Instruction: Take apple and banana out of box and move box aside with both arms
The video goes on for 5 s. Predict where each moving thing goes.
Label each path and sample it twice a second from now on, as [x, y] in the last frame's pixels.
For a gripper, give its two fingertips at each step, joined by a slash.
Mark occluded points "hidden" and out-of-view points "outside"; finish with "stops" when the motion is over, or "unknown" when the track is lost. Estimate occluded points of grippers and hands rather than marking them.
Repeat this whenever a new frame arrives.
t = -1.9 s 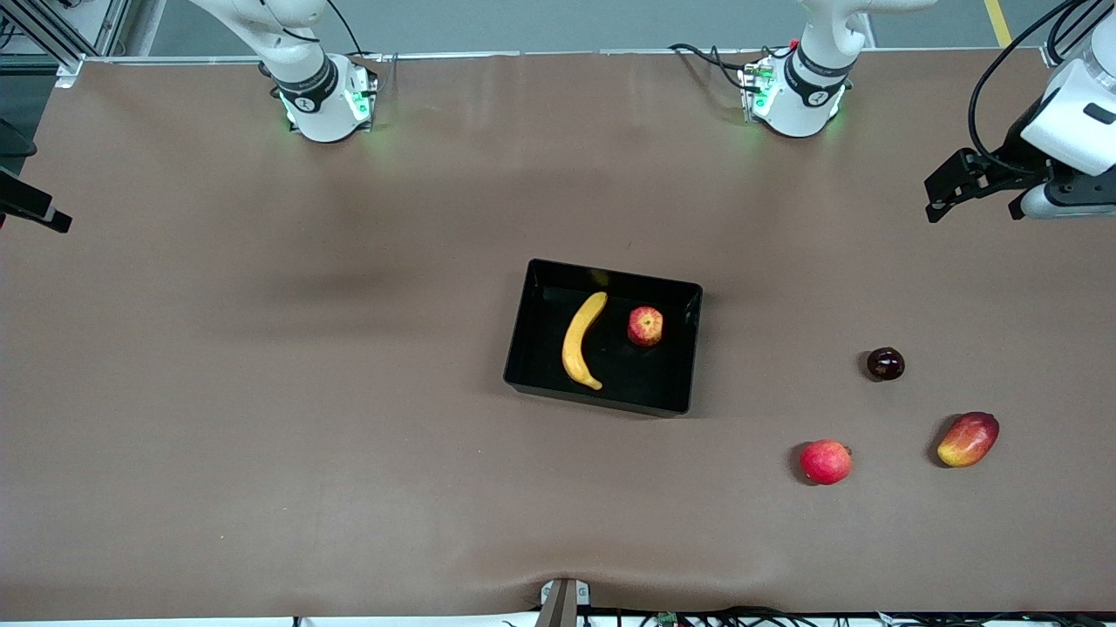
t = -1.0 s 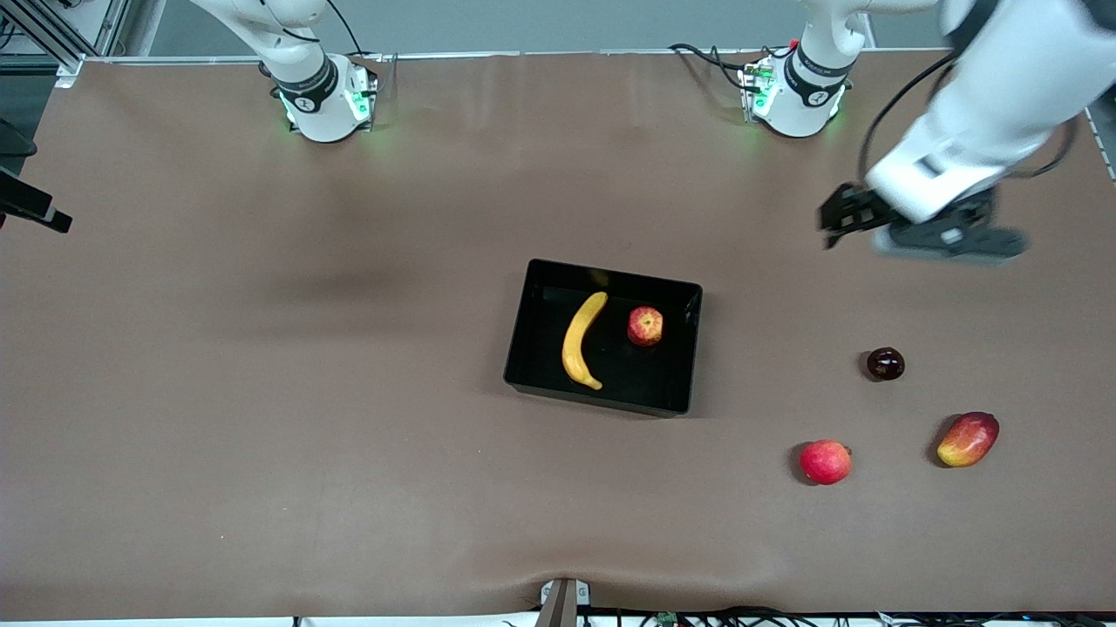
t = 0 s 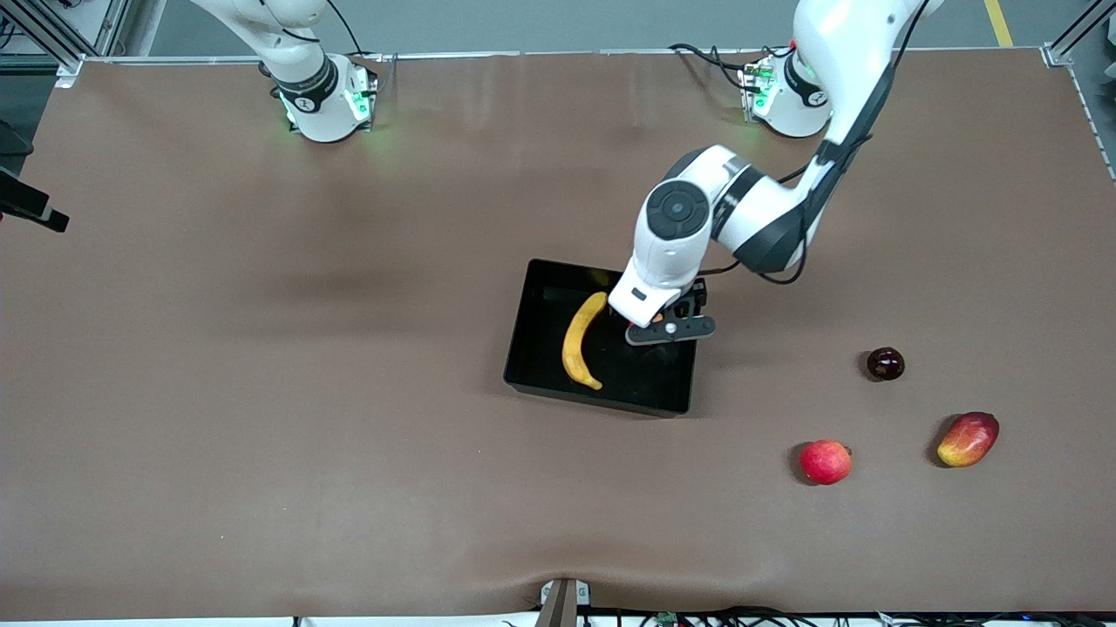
red-yellow apple: hidden hidden [645, 326] [680, 336] [740, 353] [801, 371] [828, 390] [835, 396] [838, 392] stops
robot's left gripper: [628, 314]/[679, 309] [620, 321]/[667, 315] [621, 323]/[660, 318] [625, 332]/[658, 328] [692, 335]/[732, 333] [789, 360]/[828, 363] [817, 387]/[854, 391] [818, 388]/[852, 391] [815, 382]/[848, 385] [826, 382]/[859, 385] [822, 384]/[868, 388]
robot's right gripper: [1, 222]/[63, 225] outside/[59, 225] outside/[59, 225] outside/[61, 225] [2, 224]/[63, 226] [14, 229]/[74, 229] [33, 234]/[93, 232] [45, 240]/[103, 239] [46, 240]/[105, 238] [58, 243]/[119, 238] [54, 243]/[117, 238]

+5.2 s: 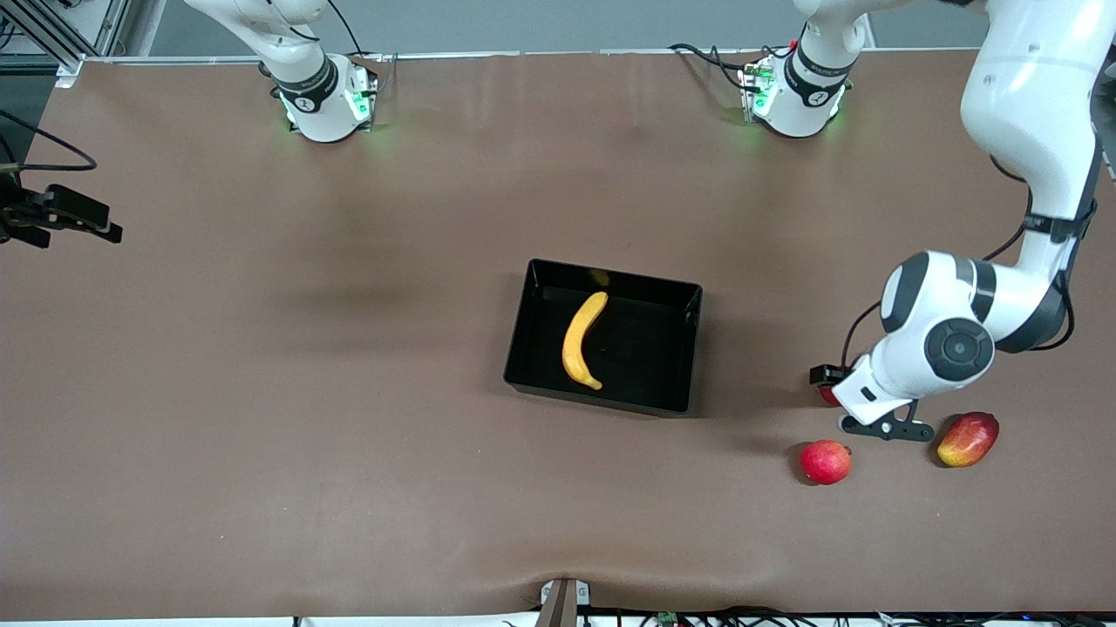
yellow banana: [581, 341] [581, 341] [581, 341] [581, 341] [583, 343] [602, 351] [621, 360] [686, 382] [784, 414] [882, 446] [891, 453]
robot's left gripper: [822, 383]/[874, 388] [738, 347]/[792, 350] [612, 308]/[664, 314] [565, 318]/[611, 327] [564, 325]/[605, 333] [574, 334]/[590, 337] [583, 337]/[601, 340] [678, 368]/[700, 371] [805, 400]/[826, 405] [864, 422]/[884, 430] [881, 443]/[900, 450]
robot's right gripper: [50, 241]/[117, 236] [54, 240]/[126, 235] [49, 239]/[121, 234] [48, 239]/[120, 235] [48, 243]/[118, 239] [51, 239]/[121, 235] [57, 242]/[127, 240] [55, 270]/[129, 265] [195, 288]/[260, 287] [396, 330]/[450, 337] [463, 336]/[513, 342]

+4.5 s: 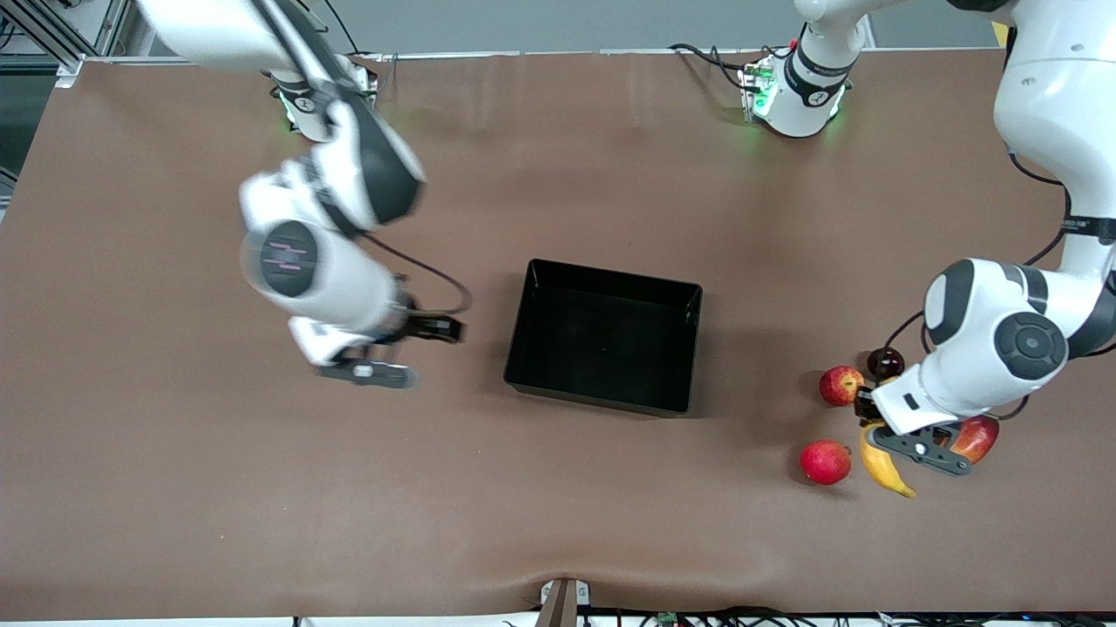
yellow banana: [882, 446] [891, 453] [900, 460] stops
black box: [603, 336] [603, 336] [603, 336] [600, 333] [538, 345] [372, 350] [267, 351] [244, 349] stops
robot's left gripper: [864, 422]/[884, 430] [881, 443]/[900, 450] [883, 447]/[907, 456] [895, 443]/[949, 459] [910, 394]/[970, 410] [892, 349]/[960, 357] [921, 320]/[996, 326] [949, 298]/[1030, 301] [949, 267]/[1033, 267] [943, 248]/[1022, 247] [939, 246]/[1017, 246]
robot's right gripper: [396, 330]/[450, 337] [463, 336]/[513, 342] [494, 333]/[530, 336] [515, 335]/[518, 336] [445, 341]/[448, 341] [254, 342]/[257, 343] [163, 361]/[165, 361] [162, 355]/[164, 355] [129, 372]/[163, 370] [103, 382]/[167, 370] [60, 214]/[137, 206]

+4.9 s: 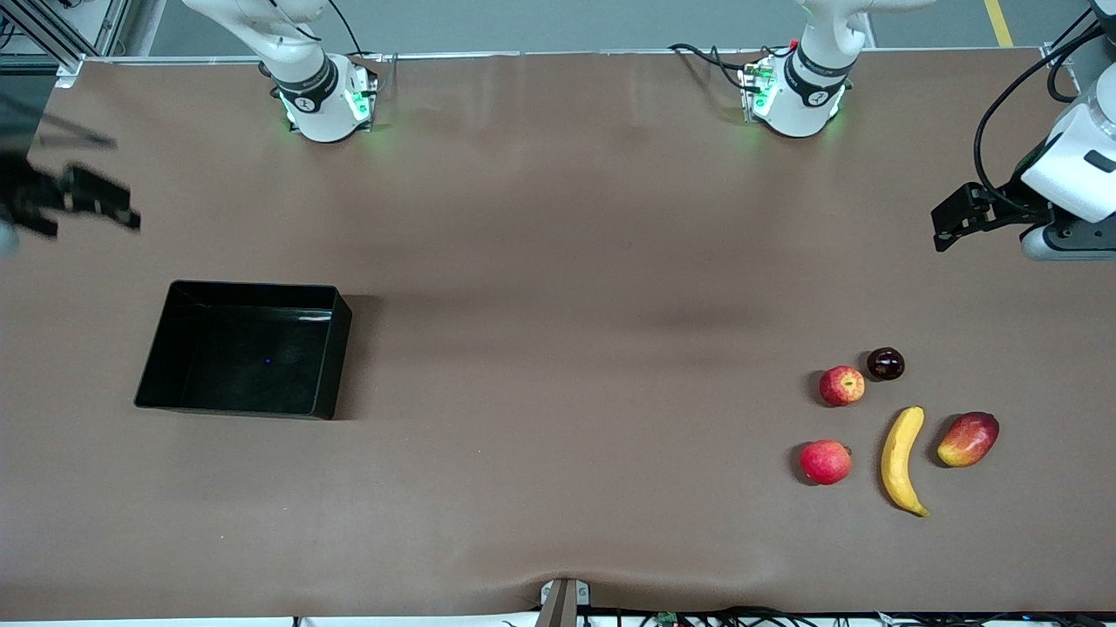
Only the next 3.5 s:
robot's left gripper: [939, 247]/[1018, 246] [926, 240]/[1004, 241] stops
robot's right gripper: [61, 233]/[137, 225] [89, 188]/[162, 184] [65, 203]/[143, 197] [62, 212]/[139, 206] stops

